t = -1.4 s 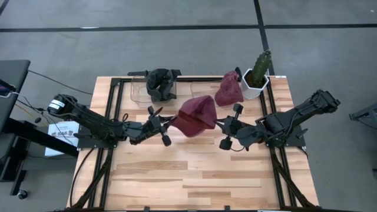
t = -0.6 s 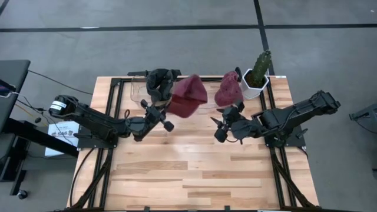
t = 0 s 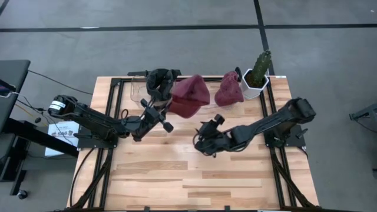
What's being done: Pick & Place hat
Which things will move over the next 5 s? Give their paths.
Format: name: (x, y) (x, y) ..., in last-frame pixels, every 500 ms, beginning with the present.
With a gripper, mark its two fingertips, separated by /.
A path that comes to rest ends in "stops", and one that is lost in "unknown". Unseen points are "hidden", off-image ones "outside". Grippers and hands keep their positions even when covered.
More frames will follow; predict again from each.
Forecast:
maroon cap: (189, 96) (191, 98) (192, 101) (193, 102) (193, 102) (193, 102) (193, 101) (193, 100) (193, 101) (194, 102) (203, 106)
robot's left gripper: (171, 103)/(171, 103) (171, 104)/(171, 105) (172, 107)/(173, 107) (173, 107)/(174, 107) (173, 107)/(174, 107) (173, 107)/(174, 107) (173, 107)/(173, 107) (175, 108)/(175, 109) (176, 111)/(179, 117) stops
robot's right gripper: (197, 128)/(201, 122) (185, 142)/(186, 137) (211, 130)/(211, 126) (196, 129)/(197, 125) (193, 128)/(195, 123) (191, 123)/(195, 114) (190, 115)/(192, 112) (191, 113)/(191, 113) (191, 113)/(191, 113) (192, 110)/(193, 110) (203, 109)/(204, 109)

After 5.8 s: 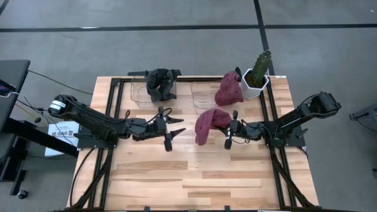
maroon cap: (211, 123) (213, 114) (210, 109) (208, 110) (206, 110) (206, 109) (203, 107) (202, 109) (201, 113) stops
robot's left gripper: (184, 121)/(186, 129) (190, 102)/(192, 109) (197, 96)/(199, 100) (200, 102)/(202, 106) (198, 103)/(201, 106) (199, 99)/(201, 103) (199, 99)/(201, 103) (195, 98)/(198, 102) (193, 99)/(195, 103) (192, 100)/(195, 104) (194, 103)/(194, 103)
robot's right gripper: (214, 126)/(214, 125) (215, 120)/(215, 120) (213, 114)/(213, 114) (212, 118)/(212, 117) (211, 117)/(211, 117) (212, 115)/(212, 115) (210, 114)/(210, 114) (210, 117)/(210, 117) (210, 121)/(210, 121) stops

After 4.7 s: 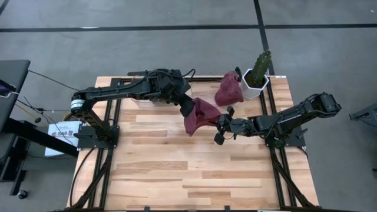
maroon cap: (200, 115) (200, 116) (197, 114) (200, 102) (206, 87) (211, 85) (216, 80) (217, 80) (218, 84) (220, 87) (221, 88)
robot's left gripper: (193, 101)/(195, 104) (194, 105)/(194, 105) (195, 107)/(195, 107) (193, 96)/(193, 96) (198, 80)/(198, 80) (210, 77)/(210, 78) (208, 70)/(208, 70) (209, 72)/(209, 72) (212, 75)/(213, 75) (216, 79)/(216, 79) (219, 80)/(219, 81)
robot's right gripper: (209, 121)/(209, 121) (209, 122)/(209, 121) (209, 124)/(211, 119) (214, 127)/(216, 121) (227, 131)/(228, 126) (232, 133)/(232, 128) stops

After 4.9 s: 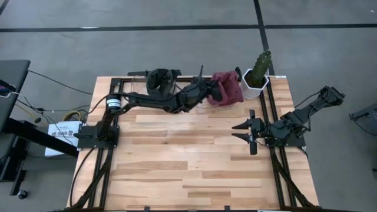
robot's left gripper: (218, 80)/(218, 81) (218, 78)/(219, 78) (220, 85)/(221, 85) (223, 87)/(224, 87) (225, 87)/(225, 88) (224, 88)/(227, 91) (222, 86)/(225, 89) (210, 89)/(212, 93) (176, 116)/(177, 121) (157, 124)/(156, 129) (156, 131)/(155, 136)
robot's right gripper: (232, 134)/(232, 129) (232, 132)/(232, 127) (232, 132)/(232, 127) (232, 132)/(232, 127) (232, 132)/(232, 127) (232, 132)/(232, 127) (232, 132)/(232, 127) (232, 132)/(232, 127) (232, 132)/(232, 127) (236, 136)/(236, 131) (256, 151)/(253, 146)

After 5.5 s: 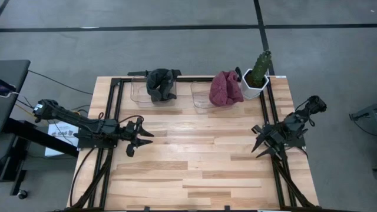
robot's left gripper: (154, 137)/(153, 142) (154, 136)/(153, 141) (154, 136)/(153, 141) (146, 127)/(144, 132) (143, 122)/(141, 127) stops
robot's right gripper: (256, 157)/(252, 153) (249, 156)/(246, 151) stops

